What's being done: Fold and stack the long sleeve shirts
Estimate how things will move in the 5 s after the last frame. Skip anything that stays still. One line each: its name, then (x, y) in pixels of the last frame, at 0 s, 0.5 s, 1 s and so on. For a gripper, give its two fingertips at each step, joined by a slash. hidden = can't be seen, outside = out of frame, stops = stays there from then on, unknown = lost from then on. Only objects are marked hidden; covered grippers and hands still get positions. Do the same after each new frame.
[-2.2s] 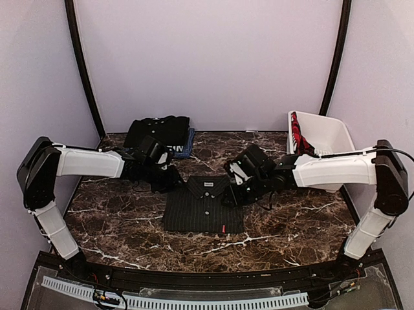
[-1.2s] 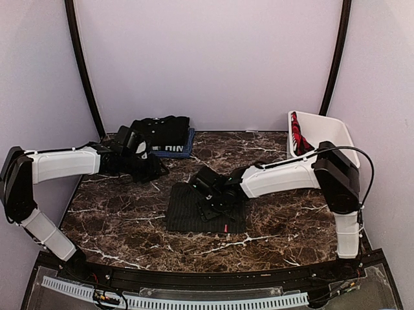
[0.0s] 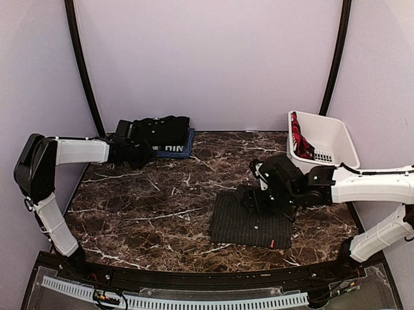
black button-up shirt: (158, 132) (158, 132) (158, 132) (158, 134) (157, 144) (159, 160) (162, 173) stops
black shirt with white lettering: (158, 138) (158, 138) (158, 138) (158, 140) (158, 151) (160, 168) (162, 180) (162, 183) (162, 183) (162, 183) hidden
blue checked shirt: (160, 143) (160, 143) (160, 143) (160, 145) (160, 155) (162, 172) (164, 185) stops
robot's left gripper: (149, 161)/(156, 154) (150, 166)/(154, 158) (154, 159)/(158, 151) (158, 155)/(158, 155) (155, 168)/(155, 168) (155, 188)/(155, 187) (156, 203)/(157, 202) (157, 206)/(159, 202) (172, 202)/(180, 197) (203, 201)/(215, 199) (213, 215)/(225, 214)
robot's right gripper: (242, 202)/(259, 197) (246, 147)/(270, 145) (260, 124)/(283, 126) (251, 134)/(275, 134) (239, 148)/(263, 145) (244, 172)/(268, 170) (254, 189)/(278, 190) (261, 189)/(285, 192) (266, 191)/(290, 196) (274, 205)/(297, 211) (278, 215)/(300, 223)

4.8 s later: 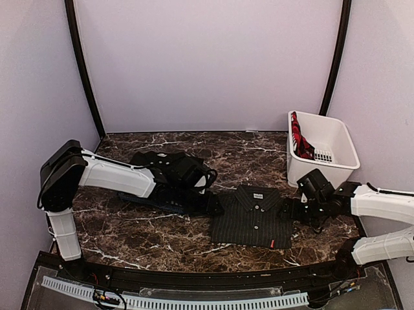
dark pinstriped shirt: (252, 218) (252, 218) (251, 219) (249, 206) (226, 178) (178, 160) (160, 164) (160, 170) (161, 172) (162, 175) (162, 176)
robot's left gripper: (211, 213)/(223, 212) (215, 217)/(227, 216) (224, 219)/(225, 219) (225, 208)/(226, 208) (208, 165)/(209, 165) (162, 141)/(163, 141) (137, 160)/(138, 160) (125, 168)/(136, 165) (145, 154)/(152, 152) (180, 190)/(184, 189) (189, 198)/(195, 197)
robot's right gripper: (279, 213)/(301, 220) (275, 213)/(294, 220) (278, 219)/(282, 221) (274, 205)/(275, 206) (250, 175)/(250, 175) (191, 152)/(191, 152) (176, 169)/(177, 169) (190, 175)/(200, 178) (184, 158)/(193, 159) (190, 166)/(197, 168) (188, 161)/(196, 162)

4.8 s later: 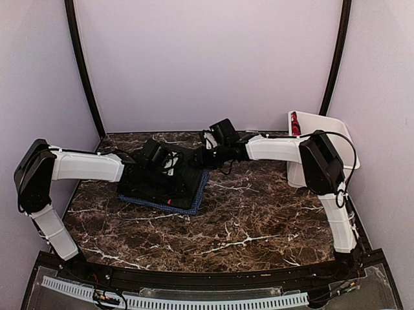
dark pinstriped shirt: (162, 176) (162, 176) (162, 176) (162, 176) (158, 176) (149, 176) (118, 176) (108, 177) stops
blue checked shirt: (164, 188) (164, 188) (164, 188) (164, 188) (160, 187) (151, 186) (121, 188) (111, 188) (107, 189) stops
robot's left gripper: (188, 196)/(192, 195) (196, 204)/(204, 204) (213, 202)/(224, 204) (219, 187)/(230, 189) (206, 181)/(216, 182) (188, 178)/(198, 178) (160, 180)/(169, 180) (148, 180)/(157, 180) (145, 182)/(154, 182) (152, 182)/(167, 182) (174, 165)/(195, 164)
robot's right gripper: (189, 164)/(196, 165) (191, 152)/(203, 153) (215, 128)/(237, 130) (249, 127)/(273, 133) (255, 136)/(278, 141) (251, 141)/(275, 146) (250, 145)/(273, 149) (250, 151)/(273, 154) stops

